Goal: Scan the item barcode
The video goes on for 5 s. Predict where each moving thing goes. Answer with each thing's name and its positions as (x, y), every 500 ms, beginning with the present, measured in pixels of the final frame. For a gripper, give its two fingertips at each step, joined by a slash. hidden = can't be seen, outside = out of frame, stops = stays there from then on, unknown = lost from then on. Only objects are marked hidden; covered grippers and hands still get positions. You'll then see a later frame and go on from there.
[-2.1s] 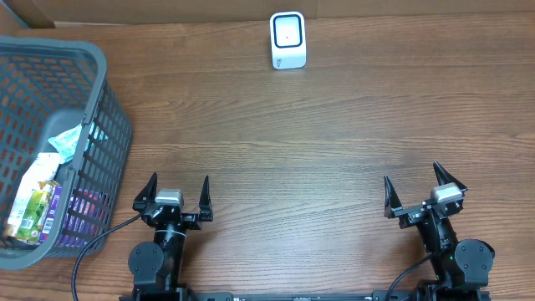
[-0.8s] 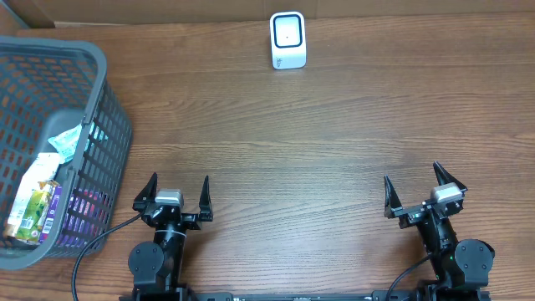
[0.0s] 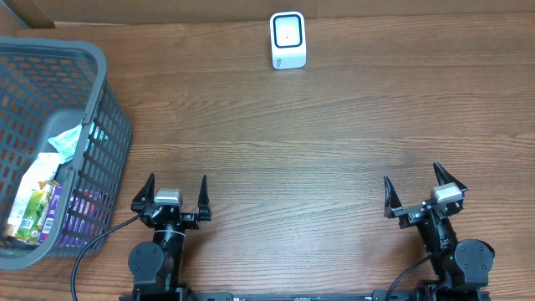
robot's left gripper: (157, 175)/(201, 177) (157, 175)/(201, 177) (153, 172)/(199, 174) (141, 165)/(191, 166) (131, 126)/(185, 130) (142, 141)/(192, 143) (119, 112)/(175, 112) outside/(38, 80) outside/(32, 98) (22, 118)/(57, 92) (56, 133)/(85, 113)
robot's right gripper: (387, 176)/(433, 163) (383, 178)/(428, 164) (384, 177)/(429, 163) (393, 175)/(442, 159) (403, 171)/(457, 154) (404, 170)/(456, 156) (401, 170)/(452, 158) (396, 174)/(443, 164) (391, 186)/(436, 177) (388, 196)/(432, 188) (386, 207)/(428, 201)

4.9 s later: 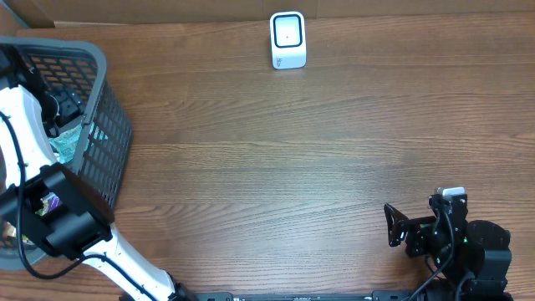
teal packet: (76, 140) (76, 140) (71, 140) (70, 142) (28, 99) (142, 77) (289, 119) (330, 150) stops
robot's left gripper: (53, 130)/(82, 110) (61, 140)/(91, 114) (63, 146)/(94, 122) (77, 139)/(78, 138) (42, 106)/(42, 106) (177, 62)/(177, 62) (300, 128)/(300, 128) (306, 124)/(343, 135) (78, 107)/(125, 81) (14, 193)/(40, 148) (69, 222)/(90, 183)

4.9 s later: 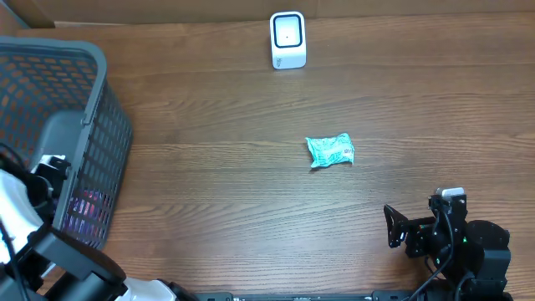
purple pack: (74, 216) (74, 216) (63, 201) (66, 107) (230, 108) (267, 141) (279, 152) stops
robot's left gripper: (59, 216)/(79, 177) (74, 222)/(87, 198) (66, 186)/(66, 186) (74, 78)/(74, 78) (254, 120)/(255, 120) (286, 148)/(317, 151) (178, 53)/(230, 50) outside/(32, 112) (31, 185)/(59, 148) (32, 188)/(65, 163) (35, 211)/(64, 194)

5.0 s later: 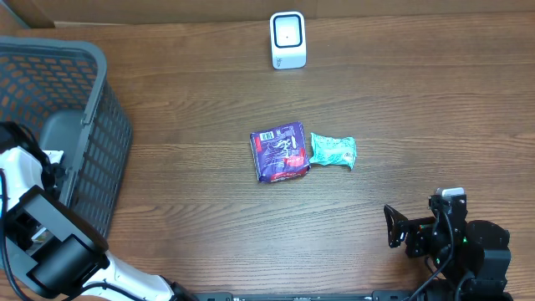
green drink carton: (38, 210) (53, 143) (67, 75) (185, 96) (239, 117) stops
robot's left gripper: (35, 211)/(64, 194) (58, 194)/(58, 194) (50, 74)/(50, 74) (213, 81)/(213, 81) (243, 145)/(249, 143) (241, 115)/(250, 113) (68, 110)/(92, 99) outside/(21, 136) (21, 190)/(66, 177) (14, 199)/(59, 186) (43, 185)/(43, 185)

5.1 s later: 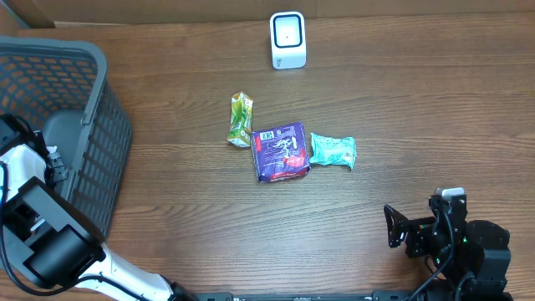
teal packet: (334, 150) (334, 150) (334, 150) (334, 150) (334, 150) (334, 150) (334, 150) (334, 150) (361, 160) stops
purple pack: (280, 152) (280, 152) (280, 152) (280, 152) (280, 152) (280, 152) (280, 152) (283, 152) (304, 152) stops
green drink carton: (241, 120) (241, 120) (241, 120) (241, 120) (241, 120) (241, 120) (241, 120) (242, 120) (260, 119) stops
white tube with gold cap: (33, 189) (97, 152) (99, 153) (103, 154) (79, 131) (141, 73) (196, 101) (222, 154) (245, 159) (241, 157) (240, 157)
robot's left gripper: (46, 182)/(47, 182) (79, 133)/(79, 133) (75, 141)/(102, 123) (102, 157)/(117, 151) (83, 133)/(87, 130) (75, 31)/(81, 30) (215, 111)/(219, 111) (221, 150)/(224, 149) (234, 158)/(266, 155) (190, 103)/(232, 98) (165, 85)/(216, 84)
robot's right gripper: (386, 208)/(428, 201) (386, 208)/(428, 201) (386, 208)/(428, 201) (386, 208)/(428, 201) (386, 208)/(428, 201) (386, 208)/(428, 201) (386, 208)/(428, 201) (386, 208)/(428, 201) (386, 208)/(428, 201) (390, 216)/(433, 213) (400, 216)/(445, 214)

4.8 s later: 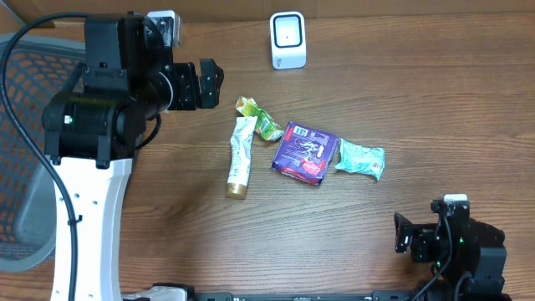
teal packet: (361, 160) (361, 160) (361, 160) (361, 160) (361, 160) (361, 160) (363, 142) (365, 126) (365, 126) (350, 138) (358, 132)
robot's left gripper: (168, 77)/(218, 75) (129, 89)/(183, 82) (61, 121)/(113, 96) (75, 117)/(123, 94) (84, 117)/(129, 95) stops
robot's right gripper: (396, 216)/(441, 214) (402, 210)/(449, 209) (391, 197)/(436, 189) (370, 153)/(406, 143) (360, 141)/(367, 143) (348, 170)/(355, 173) (381, 146)/(388, 150) (358, 132)/(385, 152) (367, 132)/(376, 148) (367, 141)/(369, 143) (388, 127)/(404, 148)

